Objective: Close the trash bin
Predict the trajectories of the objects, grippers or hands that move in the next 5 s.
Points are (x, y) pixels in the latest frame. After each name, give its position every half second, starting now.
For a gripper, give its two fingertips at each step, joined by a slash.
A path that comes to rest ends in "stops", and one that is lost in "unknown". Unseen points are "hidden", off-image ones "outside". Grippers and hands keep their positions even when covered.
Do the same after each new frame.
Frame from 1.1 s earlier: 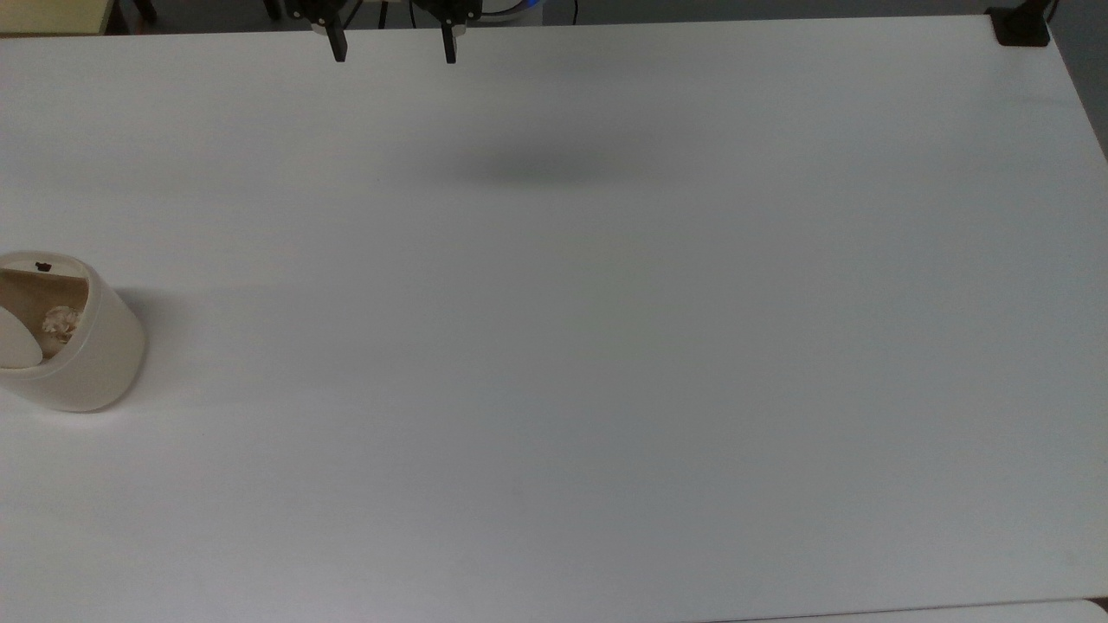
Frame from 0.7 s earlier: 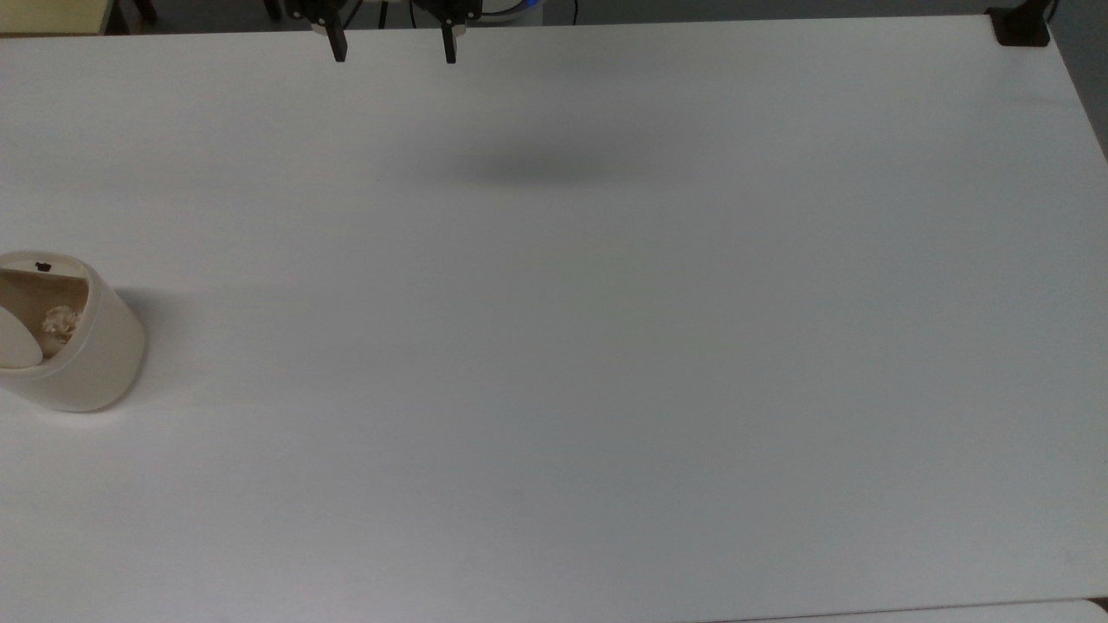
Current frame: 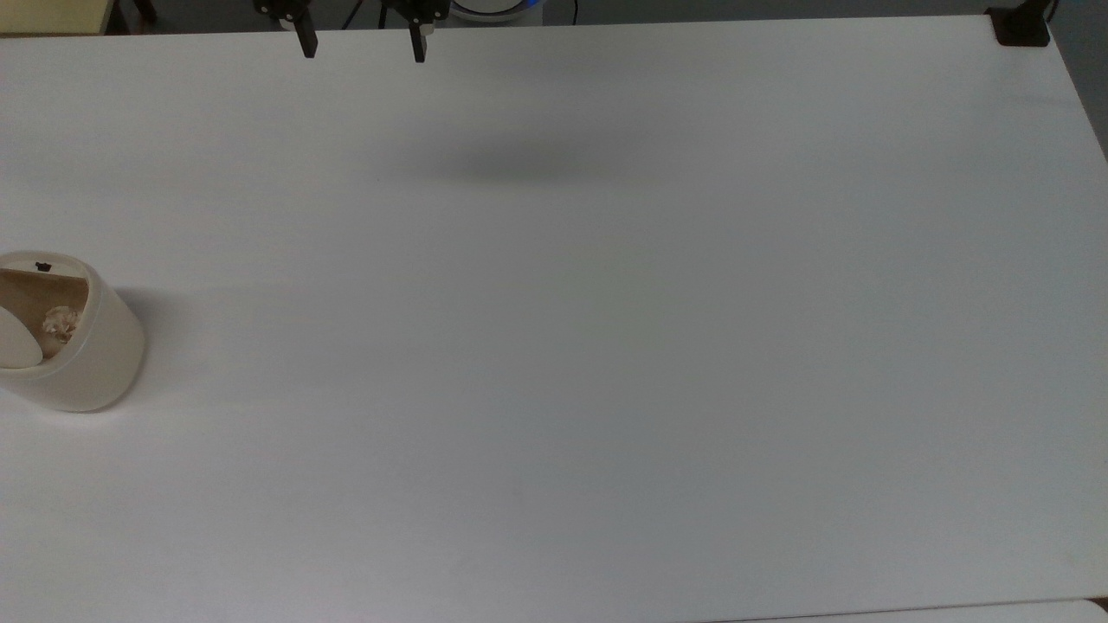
white trash bin lid: (3, 332) (3, 332) (3, 332) (3, 332) (3, 331) (1, 325) (5, 318) (24, 306) (34, 305) stops
gripper: (318, 57)/(418, 61) (200, 87)/(296, 104) (19, 220)/(52, 254) outside outside outside outside (10, 294)/(10, 294) (28, 295)/(28, 295) (32, 295)/(32, 296) (9, 263)/(9, 263)

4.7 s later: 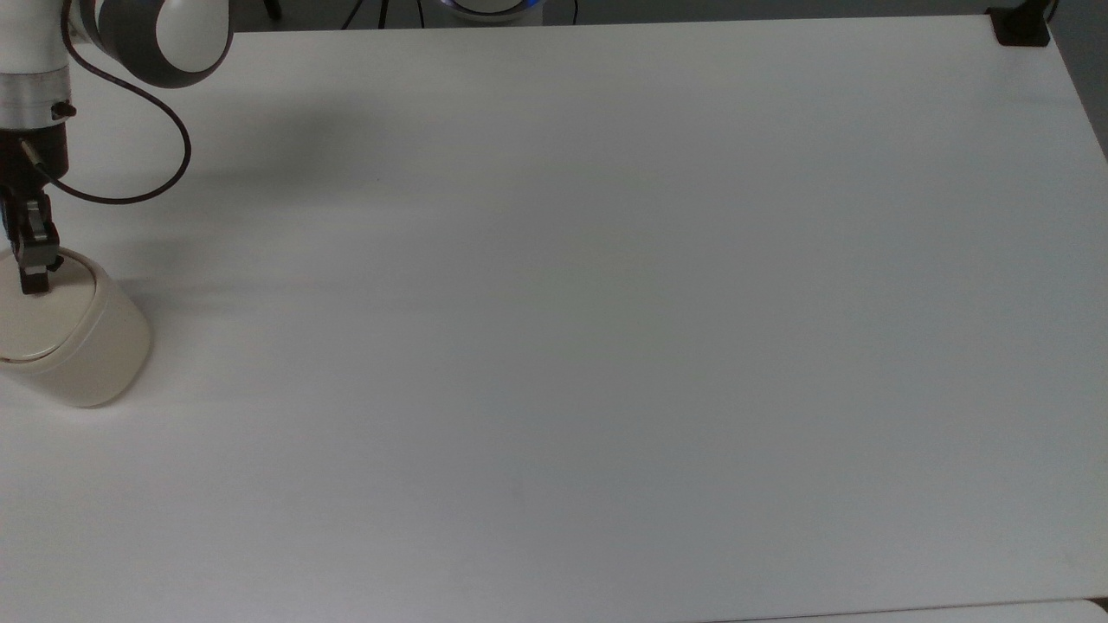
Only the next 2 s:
gripper: (32, 295)/(32, 295) (39, 213)/(40, 215) (308, 50)/(364, 66) (363, 34)/(455, 54) (331, 59)/(431, 69)

